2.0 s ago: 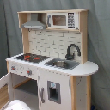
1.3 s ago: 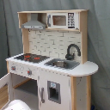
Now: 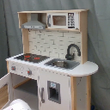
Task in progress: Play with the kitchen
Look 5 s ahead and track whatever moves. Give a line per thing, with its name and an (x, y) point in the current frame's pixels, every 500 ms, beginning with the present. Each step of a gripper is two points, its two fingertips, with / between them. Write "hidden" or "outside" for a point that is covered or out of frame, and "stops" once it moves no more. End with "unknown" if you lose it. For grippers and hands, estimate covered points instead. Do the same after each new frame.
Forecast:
white oven door with window: (3, 94) (3, 94) (3, 94) (3, 94) (5, 95) (8, 95) (10, 96) (14, 96) (18, 96) (21, 95) (23, 94)
white robot gripper: outside outside outside outside outside outside (8, 82)/(8, 95) (13, 82)/(13, 94) (18, 82)/(18, 93) (22, 82)/(23, 92) (25, 81)/(26, 91)

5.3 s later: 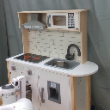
white robot gripper: (28, 81)/(29, 91) (24, 82)/(25, 93) (21, 82)/(21, 94) (18, 81)/(19, 93) (15, 80)/(17, 92) (10, 78)/(13, 90) (5, 76)/(9, 89) (0, 74)/(5, 86) (0, 71)/(5, 82) (0, 69)/(7, 78) (2, 68)/(9, 77)

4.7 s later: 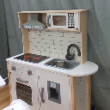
white robot gripper: (1, 68)/(7, 78) (2, 67)/(9, 77) (5, 66)/(12, 75) (9, 65)/(15, 74) (11, 65)/(16, 74) (12, 65)/(17, 74) (13, 64)/(17, 73) (13, 64)/(16, 72) (13, 65)/(16, 70) stops

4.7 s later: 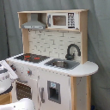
white robot gripper: (13, 66)/(16, 69) (12, 66)/(16, 69) (12, 66)/(16, 69) (12, 67)/(16, 69) (12, 67)/(15, 68) (12, 68)/(15, 68) (12, 69)/(15, 68) (12, 69)/(15, 67) (11, 68)/(16, 68) (10, 67)/(18, 70) (9, 67)/(17, 71)

